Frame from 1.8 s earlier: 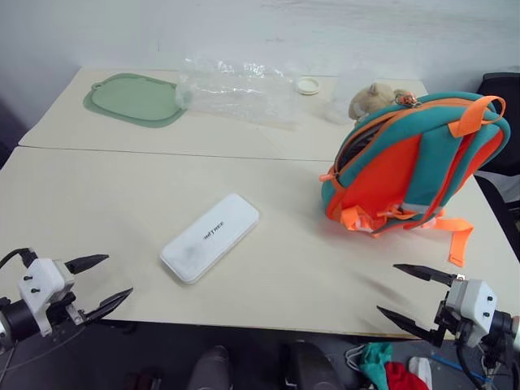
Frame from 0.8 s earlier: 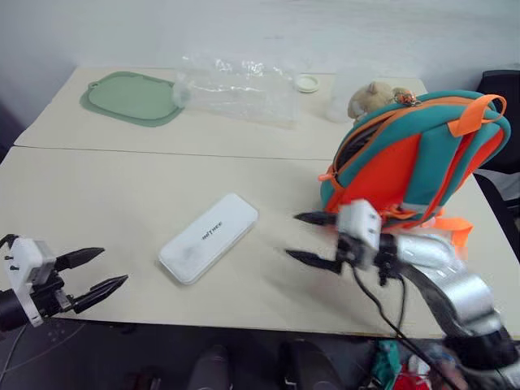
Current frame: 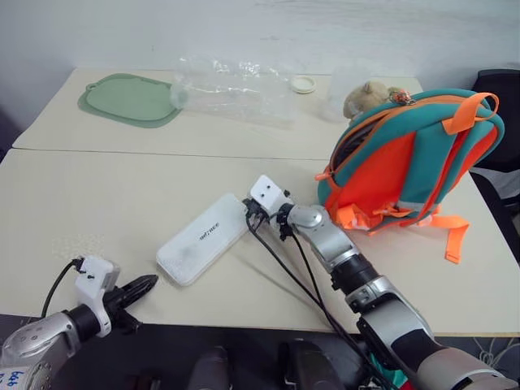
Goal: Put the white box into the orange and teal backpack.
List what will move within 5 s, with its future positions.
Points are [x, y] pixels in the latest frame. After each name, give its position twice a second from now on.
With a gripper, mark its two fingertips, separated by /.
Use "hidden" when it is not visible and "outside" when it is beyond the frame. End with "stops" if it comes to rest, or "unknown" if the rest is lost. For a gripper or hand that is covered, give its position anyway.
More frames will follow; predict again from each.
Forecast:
white box: [207, 239] [212, 236] [217, 233] [219, 232] [218, 233] [224, 234] [242, 241] [259, 248] [269, 255] [265, 255] [261, 254]
orange and teal backpack: [408, 158] [406, 150] [405, 143] [408, 146] [410, 153] [404, 150] [411, 152] [417, 155] [420, 155] stops
beige plush keychain: [371, 102] [369, 97] [366, 92] [371, 93] [375, 97] [367, 95] [374, 96] [382, 98] [384, 98] [386, 99] [388, 99]
left gripper: [157, 275]/[158, 279] [158, 269]/[159, 272] [160, 262]/[161, 265] [167, 254]/[168, 258] [166, 248]/[167, 252] [150, 246]/[151, 249] [178, 238]/[179, 243] [205, 231]/[206, 236] [213, 232]/[221, 237] [224, 240]/[231, 241] [235, 248]/[240, 245]
right gripper: [245, 200]/[244, 204] [252, 201]/[252, 205] [260, 202]/[259, 206] [267, 216]/[267, 219] [276, 234]/[275, 238] [289, 223]/[288, 226] [302, 233]/[301, 237] [315, 243]/[315, 247] [323, 254]/[323, 257] [319, 253]/[319, 257] [315, 252]/[314, 256]

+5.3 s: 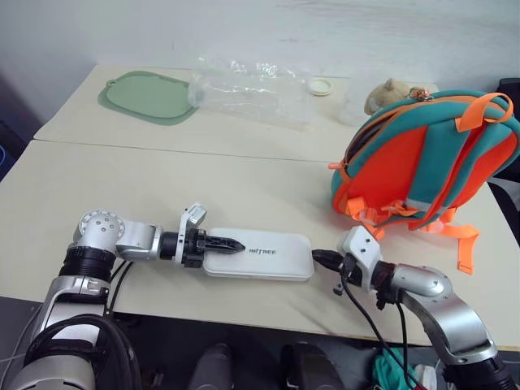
white box: [258, 254] [241, 237] [211, 216] [195, 202] [183, 177] [178, 179] [171, 185] [209, 188] [254, 188] [313, 188] hidden
orange and teal backpack: [423, 157] [422, 156] [420, 155] [413, 157] [392, 165] [338, 200] [340, 193] [345, 196] [354, 198] [352, 199] [350, 198]
beige plush keychain: [389, 100] [388, 99] [385, 98] [382, 96] [363, 99] [282, 127] [288, 133] [301, 129] [313, 127] [310, 125] [316, 113]
left gripper: [242, 253]/[245, 248] [224, 239]/[227, 235] [194, 223]/[197, 220] [180, 211]/[183, 209] [170, 188]/[172, 185] [163, 191]/[165, 189] [153, 199]/[155, 197] [190, 199]/[193, 202] [236, 194]/[239, 204] [309, 185]/[310, 200] [329, 172]/[325, 199]
right gripper: [312, 251]/[312, 255] [362, 225]/[350, 236] [426, 178]/[394, 205] [404, 170]/[365, 196] [370, 178]/[337, 200] [340, 233]/[310, 266] [348, 226]/[329, 245] [341, 234]/[324, 251] [340, 239]/[323, 253] [333, 243]/[316, 258] [328, 241]/[310, 254]

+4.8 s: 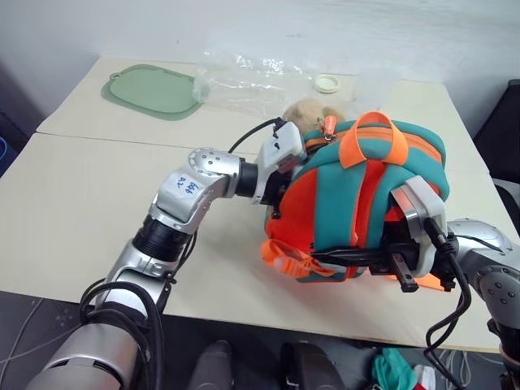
orange and teal backpack: [354, 198] [344, 198] [330, 199] [331, 203] [332, 208] [330, 208] [331, 208] [330, 207] [326, 205] [320, 196] [313, 187]
beige plush keychain: [312, 121] [322, 102] [290, 121] [284, 131] [294, 134] [293, 135] [290, 137] [295, 137] [284, 138] [243, 179] [210, 226]
left gripper: [335, 185]/[334, 200] [320, 152]/[311, 197] [237, 171]/[232, 207] [228, 137]/[232, 163] [260, 120]/[265, 136] [264, 128]/[266, 135] [243, 119]/[246, 129] [271, 117]/[280, 131] [275, 129]/[281, 137] [236, 169]/[242, 178] [203, 210]/[211, 225]
right gripper: [328, 241]/[310, 255] [327, 240]/[310, 253] [324, 238]/[307, 252] [325, 244]/[309, 257] [326, 249]/[309, 263] [323, 248]/[307, 262] [322, 246]/[305, 259] [322, 245]/[305, 258] [318, 241]/[302, 254] [319, 224]/[305, 233] [319, 206]/[308, 211]

